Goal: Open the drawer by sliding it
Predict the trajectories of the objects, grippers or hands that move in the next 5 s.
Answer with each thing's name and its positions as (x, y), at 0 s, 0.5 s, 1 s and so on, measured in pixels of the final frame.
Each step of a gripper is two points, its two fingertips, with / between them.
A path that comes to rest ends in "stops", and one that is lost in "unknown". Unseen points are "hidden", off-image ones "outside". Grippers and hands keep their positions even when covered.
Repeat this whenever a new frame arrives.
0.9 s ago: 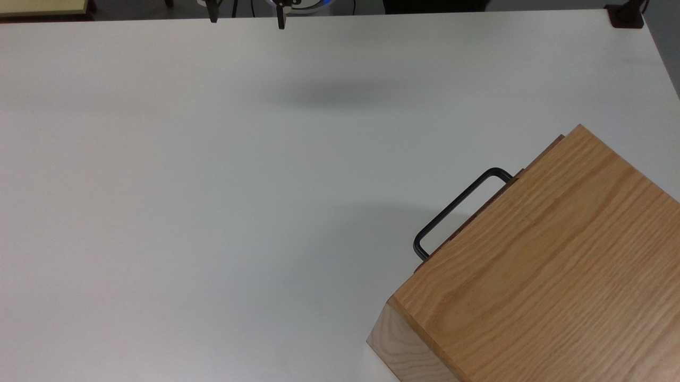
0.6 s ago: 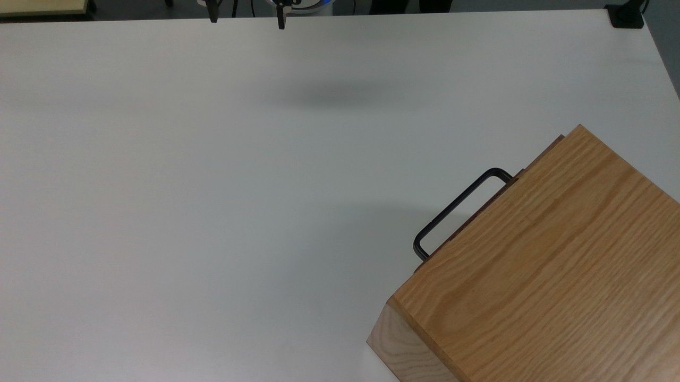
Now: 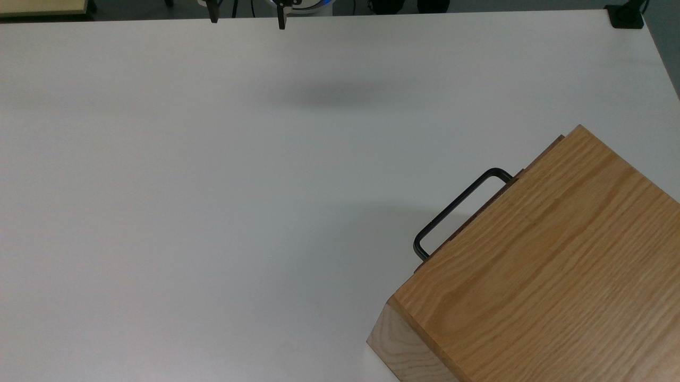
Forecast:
wooden drawer with black handle: (540, 291) (540, 291) (540, 291) (540, 291) (540, 291) (540, 291) (540, 291) (540, 291) (539, 290) (537, 288) (525, 277)
gripper: (219, 19)/(281, 25) (220, 18)/(281, 25) (247, 12)/(300, 33) (289, 60)/(333, 86) (338, 97)/(374, 113) (390, 169)/(409, 175) (424, 188)/(438, 192) (436, 198)/(451, 203) (449, 212)/(463, 217) (453, 213)/(461, 216) (443, 205)/(450, 208)

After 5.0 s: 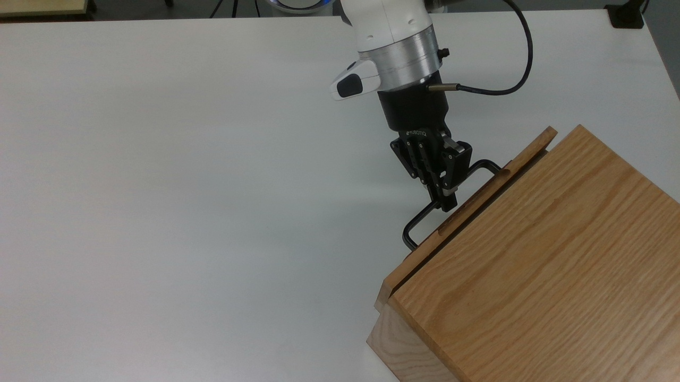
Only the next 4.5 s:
wooden drawer with black handle: (527, 279) (505, 259) (479, 234) (451, 209) (428, 186) (415, 173) stops
gripper: (444, 206)/(451, 209) (429, 194)/(436, 196) (396, 172)/(403, 175) (373, 152)/(380, 155) (350, 131)/(357, 133) (313, 123)/(331, 132) (293, 100)/(334, 118) (277, 50)/(321, 64) (245, 4)/(295, 21) (212, 10)/(275, 13)

